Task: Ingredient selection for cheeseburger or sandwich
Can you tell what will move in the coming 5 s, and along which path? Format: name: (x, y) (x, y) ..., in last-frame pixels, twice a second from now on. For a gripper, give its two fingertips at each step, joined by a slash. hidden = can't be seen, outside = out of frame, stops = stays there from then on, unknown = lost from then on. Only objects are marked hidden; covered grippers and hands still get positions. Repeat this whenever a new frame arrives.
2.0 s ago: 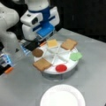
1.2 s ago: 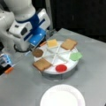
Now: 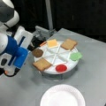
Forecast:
robot gripper: (32, 48)/(25, 64) (32, 52)/(27, 68) (32, 56)/(29, 72) (32, 59)/(30, 75) (31, 60)/(30, 73) (35, 57)/(34, 71) (38, 57)/(37, 70) (38, 57)/(37, 70) (39, 58)/(38, 69) (39, 60)/(38, 68) (38, 62)/(37, 65)

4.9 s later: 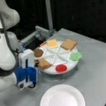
bread slice: (43, 63) (42, 64) (38, 66) (40, 70) (42, 75) (51, 89) (58, 99) (62, 102) (63, 102) (64, 101) (64, 101)
robot gripper: (38, 62)/(38, 65) (37, 62)/(37, 65) (33, 66)/(33, 69) (35, 69)/(34, 72) (36, 73)/(35, 76) (46, 87)/(45, 90) (54, 97)/(53, 101) (57, 100)/(56, 104) (59, 100)/(58, 104) (59, 98)/(58, 104) (59, 95)/(56, 104)

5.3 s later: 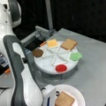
robot gripper: (59, 93)/(55, 104) (57, 90)/(54, 103) (56, 86)/(52, 101) (54, 82)/(51, 98) (52, 70)/(46, 85) (50, 58)/(42, 72) (48, 46)/(38, 59) (50, 45)/(40, 55) (53, 43)/(44, 52) (58, 43)/(48, 51) (60, 44)/(50, 53)

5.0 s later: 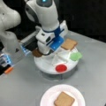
robot gripper: (60, 44)/(50, 53) (59, 45)/(50, 54) (59, 47)/(49, 56) (59, 48)/(49, 57) (58, 48)/(49, 57) (59, 49)/(49, 57) (60, 50)/(50, 58) (60, 50)/(50, 58) stops

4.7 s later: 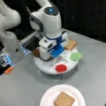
bread slice: (69, 44) (69, 44) (68, 44) (67, 43) (64, 42) (61, 42) (60, 41) (60, 41) (59, 41) hidden hidden
brown burger patty: (38, 53) (38, 53) (37, 54) (37, 55) (37, 58) (37, 60) (37, 61) (37, 61) (37, 61) (38, 62) (39, 63)
yellow cheese slice: hidden hidden hidden hidden (45, 46) (44, 46) (43, 47) (43, 47) (42, 47) (41, 48) (40, 50)
green lettuce leaf: (76, 56) (76, 56) (76, 55) (76, 54) (75, 52) (74, 50) (74, 49) (74, 49) (73, 48) (73, 47) (72, 47)
red tomato slice: (61, 68) (61, 68) (63, 68) (64, 67) (67, 66) (70, 64) (71, 64) (71, 64) (71, 63) (73, 62) (74, 61)
robot gripper: (59, 50)/(50, 58) (59, 50)/(51, 58) (59, 49)/(51, 58) (58, 49)/(52, 59) (57, 49)/(53, 59) (56, 49)/(55, 59) (55, 49)/(56, 59) (55, 48)/(57, 59) (55, 48)/(57, 58) (54, 48)/(58, 58) (54, 49)/(59, 58)

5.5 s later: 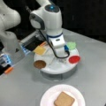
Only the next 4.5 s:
bread slice: hidden (52, 42) (51, 43) (48, 44) stops
brown burger patty: (40, 64) (41, 65) (42, 66) (45, 68) stops
yellow cheese slice: (40, 51) (39, 51) (39, 52) (38, 55) stops
green lettuce leaf: (71, 46) (70, 45) (69, 44) (66, 43) (65, 43) (65, 43) (66, 43) stops
red tomato slice: (75, 59) (75, 59) (75, 57) (76, 55) stops
robot gripper: (54, 49)/(60, 58) (54, 49)/(60, 58) (54, 49)/(60, 58) (54, 49)/(61, 58) (54, 49)/(61, 57) (54, 49)/(61, 58) (54, 49)/(60, 58) (54, 48)/(59, 57) (53, 45)/(57, 54) (52, 41)/(54, 51)

